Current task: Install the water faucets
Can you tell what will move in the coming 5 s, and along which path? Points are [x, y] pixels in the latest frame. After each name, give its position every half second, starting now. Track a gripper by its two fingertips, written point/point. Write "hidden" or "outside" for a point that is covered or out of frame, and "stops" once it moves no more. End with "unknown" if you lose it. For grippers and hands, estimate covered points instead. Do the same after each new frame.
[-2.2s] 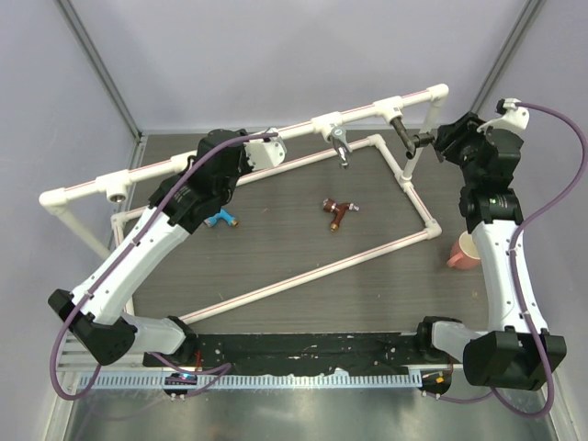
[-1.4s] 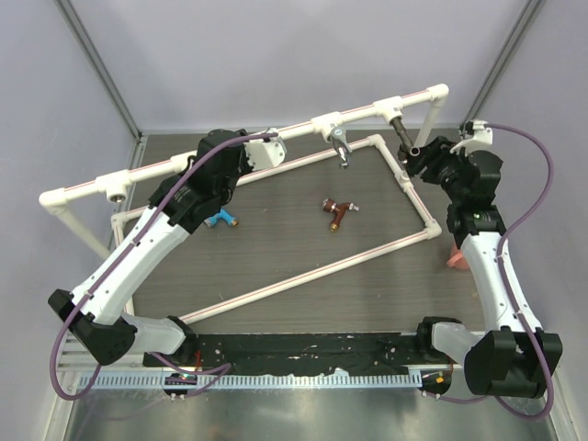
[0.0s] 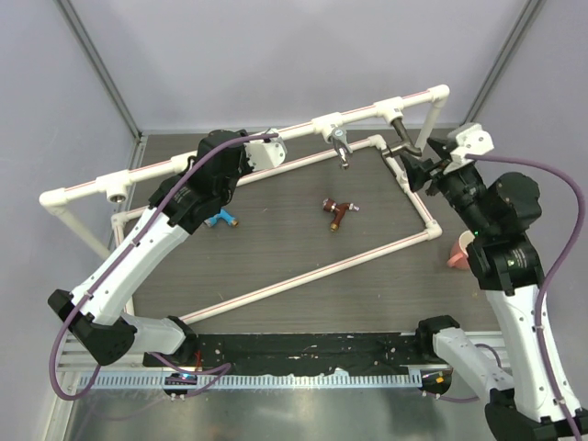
dark metal lever faucet: [400, 144] [400, 144] [400, 142] [402, 135] [411, 132] [418, 135] [419, 140] [414, 144] [408, 144] [407, 144] [402, 145]
robot's right gripper: [400, 152]/[425, 138] [369, 169]/[391, 145] [384, 159]/[406, 136] [391, 140]/[418, 121] [405, 131]/[438, 118] [426, 119]/[457, 121] [435, 131]/[461, 139] [414, 132]/[435, 136] [417, 139]/[442, 142] [417, 143]/[442, 147] [395, 155]/[414, 157]

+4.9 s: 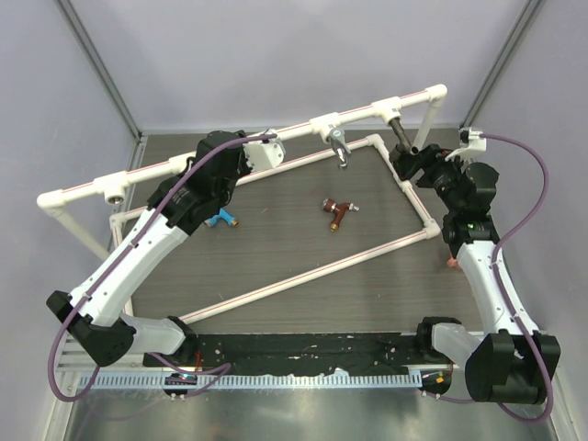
robot's right gripper: [396, 155]/[416, 157] [394, 159]/[409, 165] [425, 166]/[457, 165] [408, 169]/[449, 146] [374, 182]/[404, 151] [381, 197]/[401, 176] [393, 186]/[401, 179] [394, 175]/[394, 175] [394, 168]/[394, 167] [393, 162]/[398, 161] [384, 151]/[414, 135]

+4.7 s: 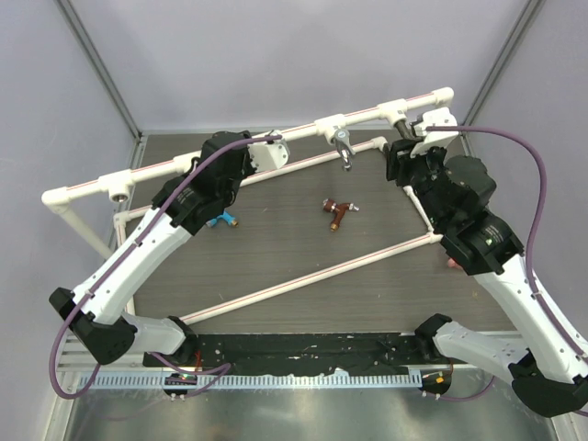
dark metal lever faucet: [401, 143] [401, 143] [401, 143] [402, 141] [403, 136] [413, 131] [419, 132] stops
robot's left gripper: [221, 141]/[228, 153] [221, 141]/[228, 153] [221, 141]/[228, 153] [221, 141]/[228, 153] [221, 140]/[228, 153] [222, 138]/[229, 151] [223, 138]/[230, 150] [224, 138]/[231, 150] [225, 138]/[232, 151] [225, 138]/[233, 151] [198, 104]/[242, 127]
robot's right gripper: [386, 145]/[406, 139] [382, 157]/[417, 133] [381, 178]/[409, 148] [393, 156]/[419, 135] [401, 143]/[415, 136] [404, 133]/[419, 131] [411, 128]/[422, 131] [412, 128]/[423, 131] [444, 105]/[468, 103] [446, 135]/[473, 133] [457, 179]/[504, 174]

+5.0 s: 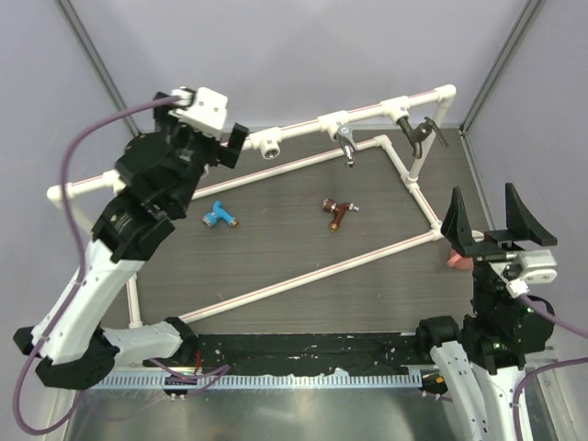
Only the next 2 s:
robot's left gripper: [187, 102]/[236, 122] [92, 171]/[139, 163] [106, 217]/[147, 214] [125, 216]/[167, 213] [130, 214]/[173, 215]
robot's right gripper: [458, 185]/[508, 180] [463, 208]/[516, 206] [475, 211]/[522, 221] [476, 214]/[518, 230] [470, 214]/[512, 229]

